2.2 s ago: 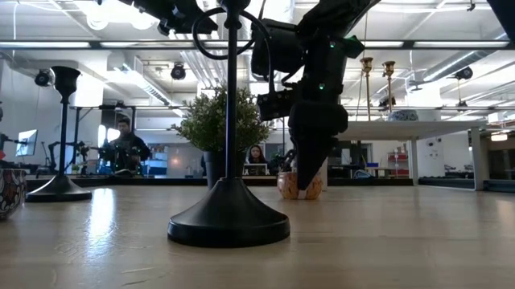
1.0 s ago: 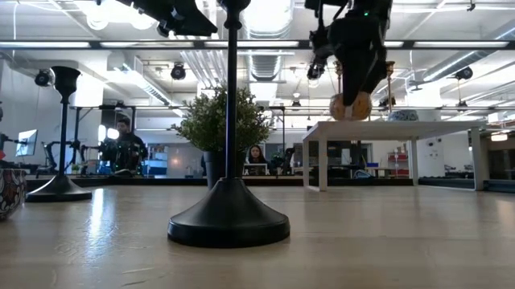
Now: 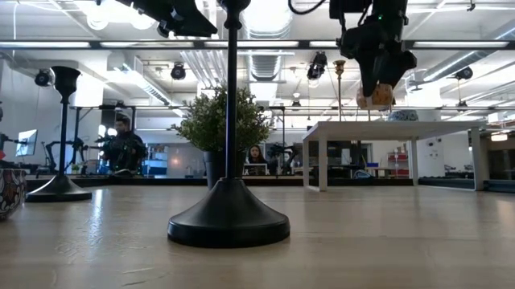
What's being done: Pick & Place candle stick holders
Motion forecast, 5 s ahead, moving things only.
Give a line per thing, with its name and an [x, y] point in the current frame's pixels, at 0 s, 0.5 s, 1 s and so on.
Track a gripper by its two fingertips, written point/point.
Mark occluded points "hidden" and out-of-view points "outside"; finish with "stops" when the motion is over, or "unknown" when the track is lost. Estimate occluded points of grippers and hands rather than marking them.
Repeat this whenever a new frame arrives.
orange patterned candle tin: [375, 97] [380, 104] [385, 108] [388, 111] stops
robot's right gripper: [368, 97]/[381, 101] [370, 105]/[387, 107] [375, 109]/[394, 110] [375, 113]/[395, 114] [375, 119]/[395, 120] [373, 120]/[397, 121] [374, 119]/[396, 119] [377, 110]/[400, 111] [376, 117]/[399, 117] [375, 117]/[399, 117] [374, 107]/[399, 109]

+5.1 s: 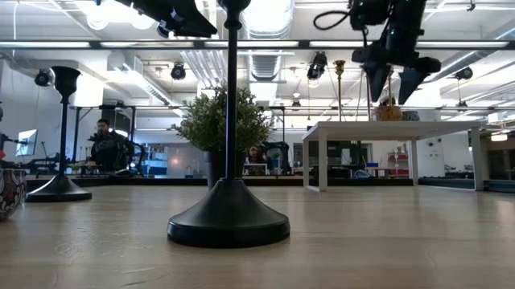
black candlestick holder: [230, 124] [230, 124] [230, 124] [230, 124] [230, 124] [230, 124] [230, 124] [260, 109] [297, 80] [361, 36] [397, 31]
robot's right gripper: [375, 102]/[400, 105] [371, 45]/[390, 62] outside outside/[375, 23] [371, 71]/[350, 97] [295, 88]/[286, 115] [259, 116]/[253, 137] [211, 89]/[214, 104] [279, 71]/[279, 71] [357, 2]/[357, 2] [395, 23]/[395, 23]

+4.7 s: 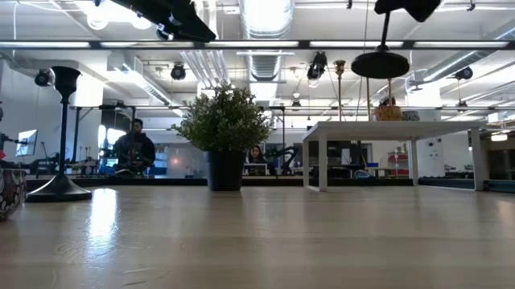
black candlestick holder: [385, 31] [405, 32] [424, 36] [441, 48] [438, 61] [433, 74] [434, 79] [436, 82] stops
robot's right gripper: [377, 11]/[377, 11] [401, 21]/[401, 21] [415, 30]/[415, 30] [432, 50]/[433, 50] [423, 66]/[423, 66] [425, 74]/[425, 74] [432, 86]/[432, 86] [432, 86]/[432, 86] [430, 92]/[430, 92] [430, 93]/[431, 93] [423, 95]/[438, 94]

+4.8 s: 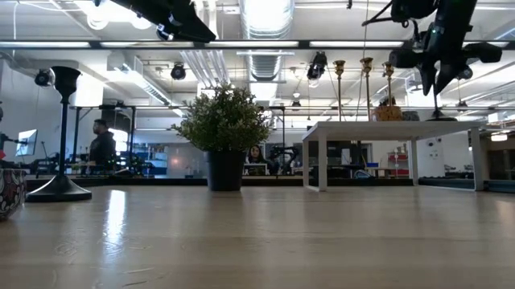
robot's right gripper: [426, 95]/[434, 94] [419, 94]/[442, 93] [424, 78]/[446, 82] [424, 34]/[434, 48] [393, 7]/[396, 29] [323, 43]/[319, 57] [378, 53]/[372, 64] [406, 82]/[394, 93] [413, 96]/[401, 106] [414, 104]/[402, 113] [414, 104]/[402, 113]

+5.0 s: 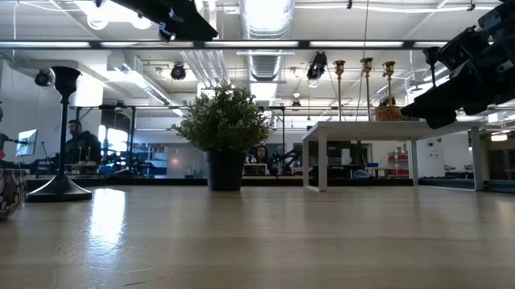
dark floral patterned candle tin: [8, 193] [8, 193] [8, 193] [8, 193] [8, 193] [8, 193] [8, 193] [8, 193] [8, 193] [3, 180] hidden
robot's left gripper: [211, 39]/[216, 35] [190, 44]/[192, 35] [135, 31]/[137, 24] [101, 25]/[103, 16] outside [90, 8]/outside [70, 60]/[41, 6] [32, 111]/outside [2, 144]/outside outside outside

